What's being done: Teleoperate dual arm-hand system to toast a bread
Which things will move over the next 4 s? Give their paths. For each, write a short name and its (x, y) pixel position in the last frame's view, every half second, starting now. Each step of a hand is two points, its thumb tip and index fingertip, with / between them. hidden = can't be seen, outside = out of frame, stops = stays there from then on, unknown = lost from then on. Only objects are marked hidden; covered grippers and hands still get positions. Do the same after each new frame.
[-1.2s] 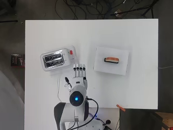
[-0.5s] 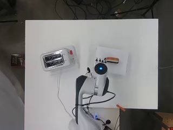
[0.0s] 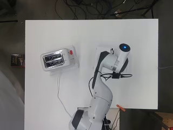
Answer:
slice of bread: hidden hidden (82, 53) (54, 57) (51, 57) (53, 57) (53, 57) stops
five-fingered robot hand: (112, 61)/(112, 53) (100, 59)/(100, 52) (87, 56)/(89, 51) (57, 59)/(58, 53) (51, 60)/(52, 45) (64, 55)/(71, 42) (70, 53)/(80, 43) (70, 52)/(79, 42) (69, 52)/(80, 44)

